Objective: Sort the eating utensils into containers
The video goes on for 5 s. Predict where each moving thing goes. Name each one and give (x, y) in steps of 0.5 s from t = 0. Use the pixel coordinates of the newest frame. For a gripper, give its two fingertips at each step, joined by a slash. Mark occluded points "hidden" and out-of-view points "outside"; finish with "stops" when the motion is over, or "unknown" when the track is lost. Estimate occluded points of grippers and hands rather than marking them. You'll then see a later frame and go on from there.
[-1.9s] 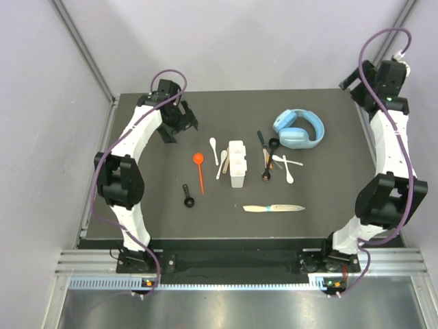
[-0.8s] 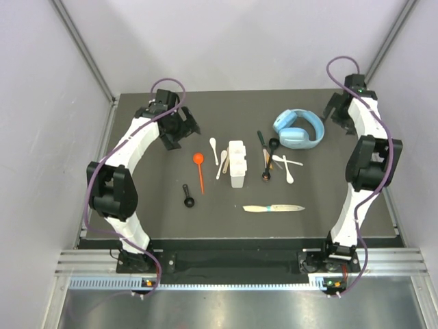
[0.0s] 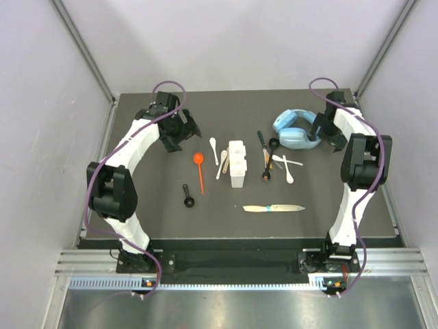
light blue headphones: (299, 129) (300, 132) (301, 129) (303, 126) (304, 122) (284, 87) (257, 80) (237, 90) (225, 123) (220, 178) (219, 203)
robot's left gripper: (182, 148)/(200, 136) (181, 148)/(200, 136) (181, 148)/(200, 136) (181, 148)/(200, 136) (181, 151)/(200, 140) (175, 153)/(194, 140) (167, 153)/(186, 140) (164, 156)/(183, 143) (154, 163)/(173, 149) (153, 168)/(172, 155) (152, 172)/(171, 159)
robot's right gripper: (313, 142)/(333, 151) (319, 145)/(321, 146) (320, 144)/(321, 145) (322, 142)/(323, 143) (317, 141)/(317, 143) (301, 106)/(301, 108) (278, 94)/(278, 95) (248, 97)/(249, 97) (232, 113)/(233, 113) (236, 167)/(237, 167) (238, 188)/(239, 187)

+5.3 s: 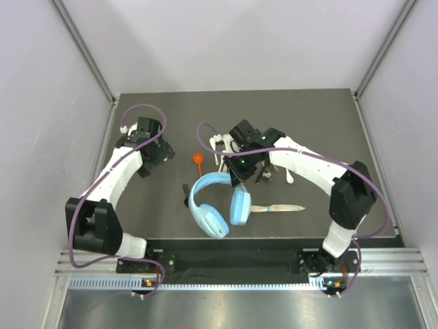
light blue headphones: (220, 205) (220, 212) (220, 209) (223, 198) (223, 197) stops
robot's left gripper: (150, 172)/(169, 158) (149, 175)/(169, 161) (149, 176)/(168, 162) (149, 176)/(169, 163) (149, 177)/(169, 164) (153, 177)/(173, 165) (159, 168)/(178, 155) (161, 163)/(180, 152) (165, 182)/(183, 172) (172, 187)/(189, 180) (174, 196)/(190, 190)
robot's right gripper: (234, 186)/(234, 185) (233, 192)/(233, 192) (233, 190)/(234, 190) (239, 182)/(240, 182) (233, 182)/(241, 178) (234, 169)/(245, 162) (269, 140)/(286, 140) (285, 153)/(301, 156) (285, 158)/(301, 162) (282, 159)/(297, 163) (281, 157)/(297, 161)

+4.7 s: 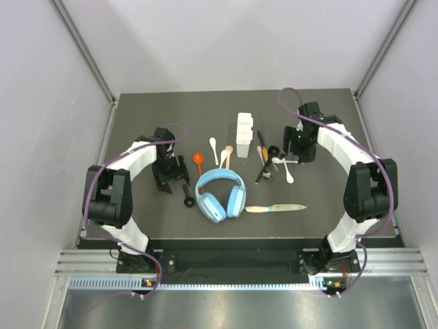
short black measuring spoon: (188, 197) (188, 197) (184, 198) (193, 176) (215, 130) (241, 106) (254, 119) (250, 109) (236, 123) (227, 135) (228, 124)
robot's left gripper: (172, 192)/(189, 185) (175, 198)/(191, 193) (183, 200)/(183, 200) (183, 173)/(183, 173) (215, 125)/(215, 125) (246, 99)/(246, 99) (259, 117)/(259, 117) (256, 104)/(256, 104) (240, 129)/(240, 129) (226, 127)/(226, 127) (227, 125)/(227, 125)

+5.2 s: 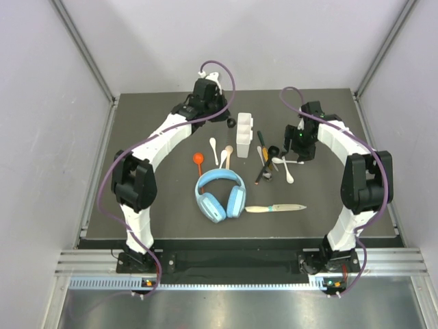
short black measuring spoon: (229, 119) (247, 128) (244, 130) (240, 135) (240, 139) stops
robot's left gripper: (230, 114)/(230, 114) (248, 125)/(248, 125) (244, 124)/(244, 124) (240, 130)/(240, 130) (238, 132)/(241, 132) (237, 130)/(242, 130) (215, 111)/(225, 111) (195, 151)/(204, 150) (198, 161)/(206, 160) (195, 167)/(203, 167) (198, 166)/(200, 166)

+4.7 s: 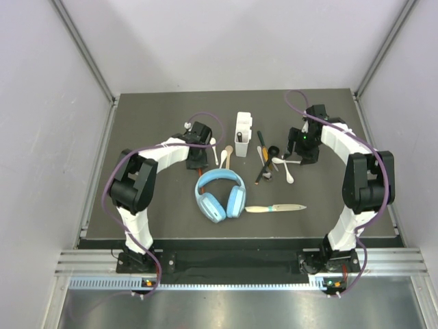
orange spoon: (200, 171) (200, 170) (201, 157) (204, 131) (226, 109) (245, 104) (245, 116) (244, 124) stops
robot's left gripper: (195, 167)/(202, 167) (200, 165)/(200, 165) (200, 155)/(200, 155) (202, 125)/(202, 125) (224, 98)/(224, 98) (246, 99)/(246, 99) (245, 110)/(245, 110) (244, 121)/(244, 121) (242, 121)/(246, 122) (239, 125)/(245, 125) (241, 126)/(246, 127)

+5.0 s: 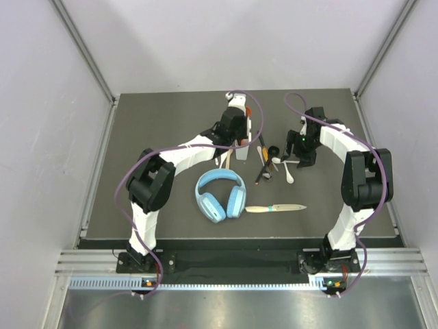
orange spoon: (245, 125) (246, 125) (247, 126) (245, 126) (245, 127) (245, 130) (245, 134) (239, 135) (236, 136) stops
robot's left gripper: (241, 127)/(246, 127) (246, 127)/(246, 127) (246, 128)/(246, 128) (243, 129)/(243, 129) (247, 127)/(247, 127) (246, 132)/(246, 132) (241, 133)/(247, 134) (228, 124)/(241, 125) (222, 122)/(236, 123) (186, 106)/(202, 103) (185, 140)/(199, 136)
robot's right gripper: (282, 161)/(297, 166) (282, 161)/(297, 166) (282, 160)/(297, 165) (283, 158)/(298, 163) (283, 157)/(298, 162) (283, 157)/(297, 162) (283, 160)/(297, 165) (283, 160)/(297, 165) (283, 160)/(297, 165) (283, 156)/(298, 162) (284, 133)/(299, 140)

